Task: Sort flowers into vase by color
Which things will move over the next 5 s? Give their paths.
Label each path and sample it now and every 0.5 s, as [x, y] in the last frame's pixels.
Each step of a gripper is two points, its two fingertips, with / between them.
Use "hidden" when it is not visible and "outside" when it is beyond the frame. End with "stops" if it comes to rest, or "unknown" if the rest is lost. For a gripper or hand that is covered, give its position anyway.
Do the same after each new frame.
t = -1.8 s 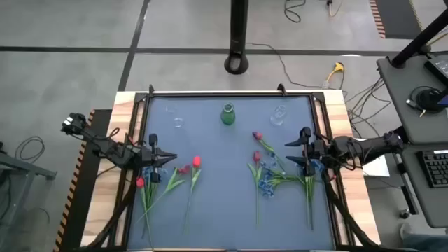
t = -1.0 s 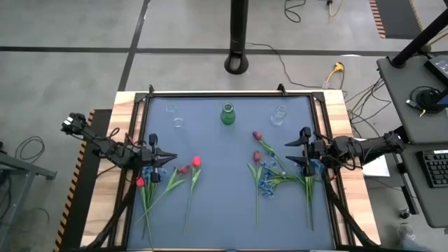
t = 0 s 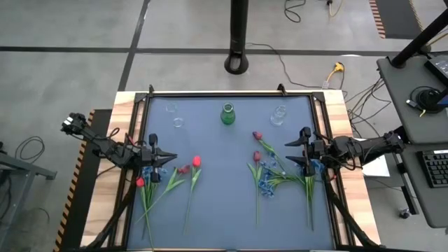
robot's left gripper: [177, 156]/[177, 156] [177, 156]/[177, 156] [177, 156]/[177, 156] [175, 147]/[175, 147] [173, 145]/[173, 145] [173, 144]/[173, 144] [181, 148]/[181, 148] [183, 157]/[184, 158] [189, 182]/[189, 182] [192, 187]/[193, 187] [194, 187]/[194, 187]
robot's right gripper: [285, 157]/[284, 147] [285, 157]/[284, 147] [285, 157]/[284, 147] [285, 157]/[284, 147] [291, 151]/[288, 142] [290, 141]/[289, 133] [282, 140]/[282, 133] [272, 139]/[277, 133] [265, 142]/[271, 134] [264, 150]/[270, 143] [275, 159]/[280, 152]

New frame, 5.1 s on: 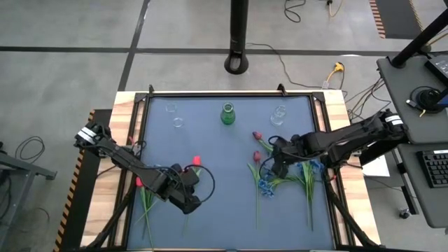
blue flower bunch: [282, 179] [282, 179] [282, 179] [282, 179] [282, 179] [281, 178] [278, 175] [273, 172] [271, 167] [275, 155] [274, 158]
blue flower bunch: [309, 188] [309, 188] [309, 188] [309, 188] [309, 188] [308, 188] [302, 185] [288, 183] [273, 182] [272, 176] [286, 181]
red tulip: [307, 184] [307, 184] [307, 184] [307, 184] [306, 184] [305, 184] [300, 184] [288, 189] [275, 195] [268, 190] [272, 195]
robot's left gripper: [194, 187]/[194, 187] [195, 184]/[196, 184] [196, 180]/[196, 181] [197, 176]/[197, 176] [198, 174]/[198, 174] [205, 174]/[205, 174] [207, 175]/[207, 175] [211, 194]/[211, 194] [199, 175]/[199, 175] stops
robot's right gripper: [278, 164]/[282, 157] [284, 176]/[285, 166] [288, 179]/[291, 167] [284, 183]/[286, 172] [283, 180]/[284, 175] [283, 179]/[283, 178] [280, 177]/[280, 176] [265, 171]/[265, 170] [262, 167]/[262, 166] [270, 155]/[270, 154] [274, 160]/[274, 159]

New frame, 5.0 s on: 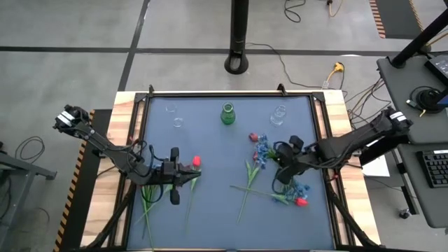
blue flower bunch: [274, 158] [265, 162] [262, 163] [260, 165] [259, 159] [259, 150] [255, 139] [226, 139] [214, 139] [209, 139] [215, 146]
robot's left gripper: [201, 174]/[201, 174] [201, 174]/[201, 174] [201, 174]/[201, 174] [201, 174]/[201, 174] [201, 174]/[201, 174] [201, 174]/[201, 174] [201, 174]/[201, 174] [201, 174]/[201, 174] [203, 175]/[203, 175] [213, 168]/[213, 172] [212, 170]/[213, 178]
robot's right gripper: [274, 160]/[274, 159] [268, 159]/[272, 152] [285, 167]/[287, 158] [287, 169]/[288, 162] [286, 167]/[287, 166] [290, 157]/[290, 157] [293, 151]/[293, 151] [267, 150]/[267, 150] [249, 154]/[249, 154] [245, 159]/[245, 159] [242, 159]/[242, 159]

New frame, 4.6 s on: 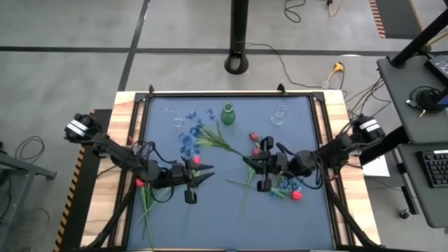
blue flower bunch: [209, 139] [216, 148] [224, 156] [229, 161] [229, 161] [229, 161] [226, 161] [219, 146] [224, 116] [228, 86] [227, 83]
robot's left gripper: [214, 168]/[214, 173] [208, 170]/[209, 178] [194, 175]/[196, 182] [192, 170]/[193, 177] [191, 168]/[192, 176] [190, 167]/[192, 174] [190, 165]/[191, 172] [189, 164]/[190, 171] [196, 174]/[196, 182] [196, 163]/[197, 169] [192, 156]/[193, 162]
robot's right gripper: [243, 160]/[243, 160] [246, 158]/[246, 158] [252, 166]/[252, 166] [254, 172]/[256, 166] [238, 172]/[239, 162] [235, 168]/[235, 165] [233, 165]/[233, 165] [224, 148]/[224, 148] [227, 104]/[228, 104] [227, 88]/[227, 87] [226, 90]/[226, 90]

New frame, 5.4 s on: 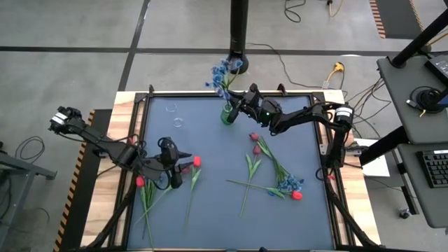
blue flower bunch: [226, 85] [224, 91] [223, 95] stops
dark pink tulip: [166, 191] [166, 191] [166, 191] [166, 191] [166, 191] [166, 191] [166, 191] [166, 191] [167, 185] [171, 153] [175, 120]
robot's left gripper: [192, 156]/[193, 162] [192, 156]/[193, 162] [191, 155]/[193, 161] [189, 163]/[191, 168] [182, 179]/[184, 183] [166, 186]/[170, 191] [165, 185]/[171, 193] [168, 188]/[171, 192] [170, 189]/[170, 189] [183, 165]/[183, 165] [186, 122]/[186, 122]
robot's right gripper: [225, 92]/[225, 91] [223, 95]/[225, 92] [222, 102]/[227, 95] [234, 105]/[240, 98] [243, 116]/[248, 107] [242, 124]/[247, 115] [241, 131]/[245, 122] [241, 134]/[245, 124] stops

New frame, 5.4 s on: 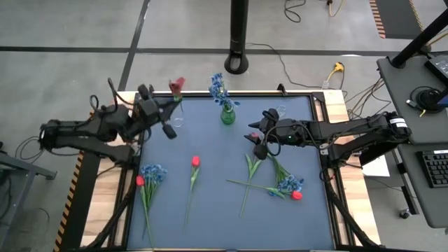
dark pink tulip: [178, 94] [174, 92] [169, 89] [164, 87] [168, 99] [167, 101] [164, 100] [161, 100] stops
robot's left gripper: [181, 96]/[181, 96] [162, 78]/[162, 78] [163, 83]/[163, 83] [165, 87]/[166, 88] [164, 89]/[168, 91] [162, 94]/[168, 97] [159, 96]/[165, 100] [166, 107]/[170, 112] [175, 150]/[179, 156] [178, 178]/[184, 183] [186, 182]/[194, 188]
robot's right gripper: [245, 135]/[248, 126] [244, 135]/[248, 126] [244, 135]/[248, 126] [244, 135]/[248, 126] [244, 135]/[248, 126] [244, 135]/[248, 126] [244, 135]/[248, 126] [244, 135]/[248, 126] [245, 139]/[248, 130] [245, 144]/[248, 134] [245, 148]/[247, 138]

